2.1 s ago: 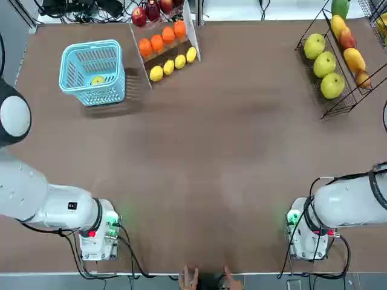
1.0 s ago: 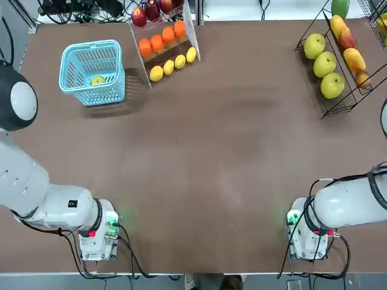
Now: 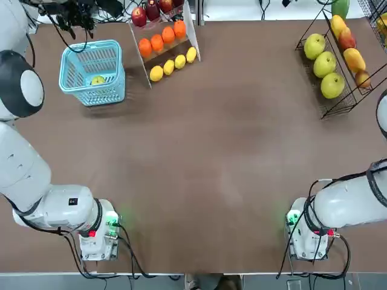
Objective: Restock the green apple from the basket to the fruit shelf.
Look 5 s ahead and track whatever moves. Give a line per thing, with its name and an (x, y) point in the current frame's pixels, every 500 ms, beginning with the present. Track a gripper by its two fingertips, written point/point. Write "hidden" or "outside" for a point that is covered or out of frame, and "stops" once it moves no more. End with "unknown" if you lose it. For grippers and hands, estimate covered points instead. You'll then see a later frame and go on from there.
green apple: (98, 83) (98, 83) (98, 83) (98, 83) (98, 83) (99, 82) (99, 82) (102, 71) (106, 54) (111, 37) (151, 27)
left gripper: (74, 38)/(92, 37) (80, 54)/(97, 53) (84, 65)/(101, 63) (87, 76)/(103, 74) (90, 81)/(105, 79) (91, 83)/(107, 81) (92, 84)/(107, 81) (95, 74)/(109, 69) (99, 57)/(113, 49) (103, 41)/(116, 29) (143, 33)/(154, 19)
right gripper: (284, 5)/(282, 0) (275, 10)/(273, 0) (264, 21)/(262, 2) (249, 28)/(246, 10) (246, 33)/(243, 13) (242, 36)/(240, 15) (241, 37)/(238, 19) (239, 40)/(236, 22) (236, 43)/(233, 26) (234, 47)/(230, 30) (230, 54)/(226, 34)

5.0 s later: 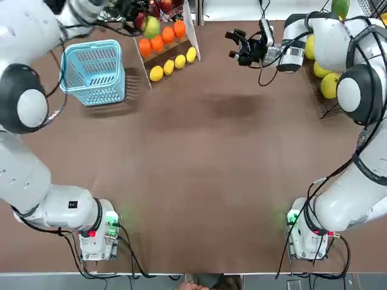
green apple: (151, 27) (187, 31) (209, 45) (215, 51) (218, 51) (224, 47) (249, 32) (272, 20) (286, 16) (311, 10) (345, 1)
left gripper: (143, 33)/(154, 19) (180, 40)/(191, 22) (203, 54)/(213, 34) (209, 59)/(219, 40) (210, 60)/(221, 38) (201, 54)/(215, 29) (165, 34)/(181, 12) (120, 29)/(138, 12) (89, 25)/(108, 17) (74, 15)/(92, 11) outside
right gripper: (230, 54)/(226, 34) (227, 61)/(225, 42) (220, 64)/(219, 45) (218, 63)/(219, 44) (218, 61)/(220, 43) (224, 57)/(225, 40) (249, 41)/(249, 24) (271, 28)/(270, 12) (282, 22)/(285, 9) (305, 13)/(313, 5) (336, 2)/(349, 0)

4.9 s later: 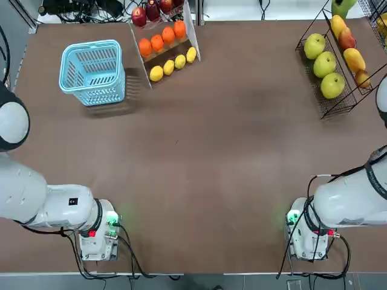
green apple: (345, 1) hidden hidden hidden hidden (380, 3) (377, 1) stops
right gripper: (336, 2)/(349, 0) outside outside outside outside (374, 6)/(386, 0) (368, 3)/(381, 0) (347, 3)/(357, 0) (330, 3)/(337, 0) (319, 2)/(323, 0) outside

